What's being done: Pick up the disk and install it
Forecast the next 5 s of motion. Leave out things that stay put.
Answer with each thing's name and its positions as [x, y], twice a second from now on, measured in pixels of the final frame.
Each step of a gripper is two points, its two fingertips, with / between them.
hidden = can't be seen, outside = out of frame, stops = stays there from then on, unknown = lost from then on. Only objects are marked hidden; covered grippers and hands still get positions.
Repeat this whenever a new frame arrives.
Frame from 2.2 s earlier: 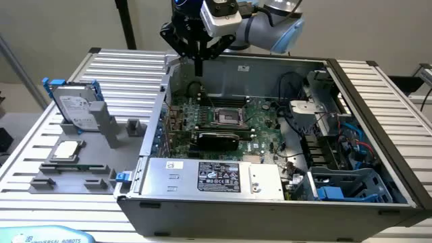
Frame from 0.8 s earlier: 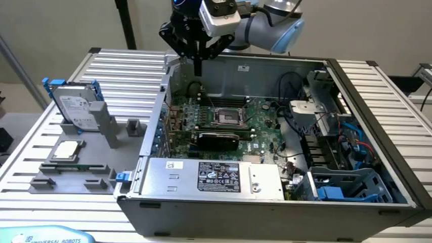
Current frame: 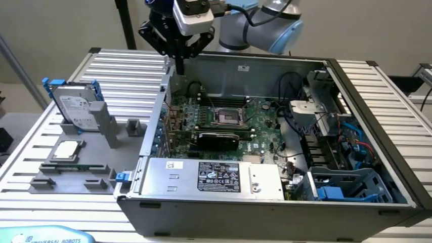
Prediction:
gripper: [181, 73]/[180, 73] [169, 72]/[169, 72] [158, 71]/[158, 71] [147, 71]/[147, 71] [136, 70]/[136, 70] [126, 70]/[125, 69] [115, 69]/[115, 69] [105, 68]/[105, 68] [95, 68]/[95, 68] [85, 67]/[84, 67] [75, 66]/[75, 66]

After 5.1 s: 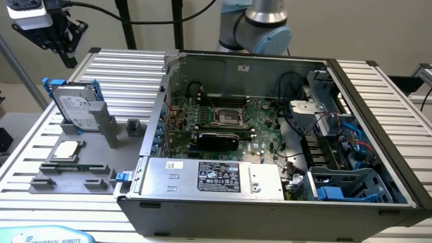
gripper: [73, 66]/[73, 66] [63, 66]/[63, 66] [54, 65]/[54, 65] [50, 65]/[49, 65] stops

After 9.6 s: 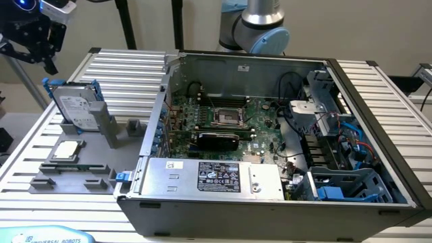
gripper: [53, 73]/[53, 73] [53, 73]/[53, 73] [53, 74]/[53, 74] [53, 75]/[53, 75] [53, 75]/[53, 75] [54, 76]/[54, 76] [55, 76]/[55, 76] [55, 77]/[55, 77] [55, 77]/[55, 77] [57, 74]/[52, 80] [59, 71]/[50, 82]

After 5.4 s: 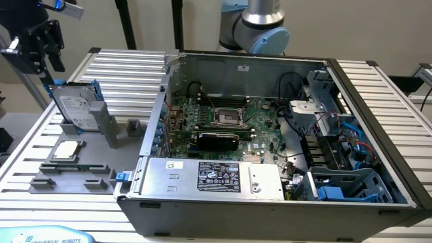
gripper: [60, 71]/[50, 84] [62, 74]/[53, 87] [64, 77]/[55, 90] [66, 81]/[57, 93] [68, 84]/[59, 96] [69, 86]/[60, 98] [69, 88]/[62, 100] stops

